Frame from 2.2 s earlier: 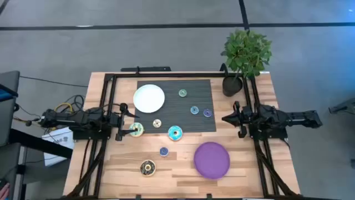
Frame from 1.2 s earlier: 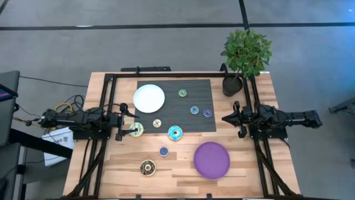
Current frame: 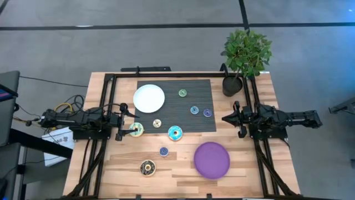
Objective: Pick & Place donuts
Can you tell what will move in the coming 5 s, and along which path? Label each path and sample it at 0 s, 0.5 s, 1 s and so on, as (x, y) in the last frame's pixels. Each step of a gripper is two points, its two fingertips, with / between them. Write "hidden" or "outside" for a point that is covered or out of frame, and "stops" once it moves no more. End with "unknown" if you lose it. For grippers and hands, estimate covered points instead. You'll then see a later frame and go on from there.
robot's left gripper: (140, 118)/(138, 130) (140, 119)/(137, 130) (133, 105)/(135, 116) (130, 107)/(134, 116) (129, 115)/(134, 124) (133, 118)/(136, 128) (132, 120)/(135, 130) (135, 119)/(138, 129) stops

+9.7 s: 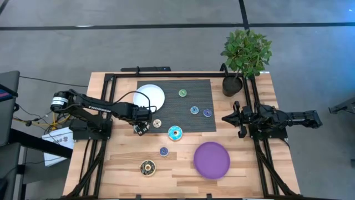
large mint-green glazed donut: (140, 128) (140, 128) (140, 128) (141, 129) (142, 124) (143, 111) (145, 98) (148, 92) stops
robot's left gripper: (137, 119)/(142, 126) (137, 121)/(142, 128) (139, 121)/(143, 127) (140, 123)/(142, 127) (138, 123)/(141, 126) (147, 99)/(149, 102) (145, 93)/(148, 96) (146, 91)/(149, 94) (146, 87)/(150, 92) (144, 90)/(148, 95) (143, 90)/(148, 96)

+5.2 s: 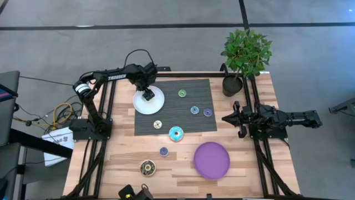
robot's left gripper: (143, 89)/(148, 96) (142, 89)/(147, 95) (143, 85)/(148, 92) (147, 91)/(152, 96) (157, 111)/(157, 111) (163, 122)/(163, 122) (164, 130)/(164, 130) (149, 125)/(149, 125) (144, 122)/(144, 122) stops
robot's right gripper: (222, 119)/(222, 119) (222, 119)/(222, 119) (222, 119)/(222, 119) (222, 119)/(222, 119) (222, 119)/(222, 119) (222, 118)/(222, 118) (223, 109)/(223, 109) (205, 100)/(205, 100) (204, 103)/(204, 103) (211, 109)/(213, 107) (209, 108)/(216, 103)

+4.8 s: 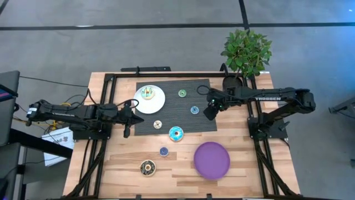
robot's right gripper: (209, 110)/(214, 106) (209, 106)/(217, 102) (208, 115)/(216, 110) (204, 116)/(212, 111) (203, 116)/(211, 111) (203, 116)/(210, 111) (204, 115)/(209, 112) (204, 115)/(209, 112) (204, 116)/(209, 113) (207, 119)/(211, 116) (213, 147)/(217, 144)

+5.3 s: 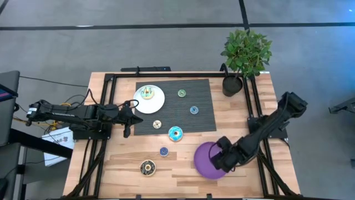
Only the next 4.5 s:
robot's left gripper: (143, 120)/(143, 120) (143, 120)/(143, 120) (143, 120)/(143, 120) (143, 120)/(143, 120) (144, 120)/(144, 120) (144, 122)/(144, 122) (144, 130)/(144, 130) (148, 146)/(149, 149) (148, 155)/(151, 161) (146, 158)/(148, 166)
robot's right gripper: (219, 158)/(223, 155) (220, 162)/(223, 159) (219, 162)/(225, 157) (218, 162)/(225, 157) (218, 155)/(225, 150) (214, 130)/(220, 124) (208, 117)/(210, 114) (213, 113)/(214, 110) (216, 112)/(217, 108) (215, 112)/(216, 108)

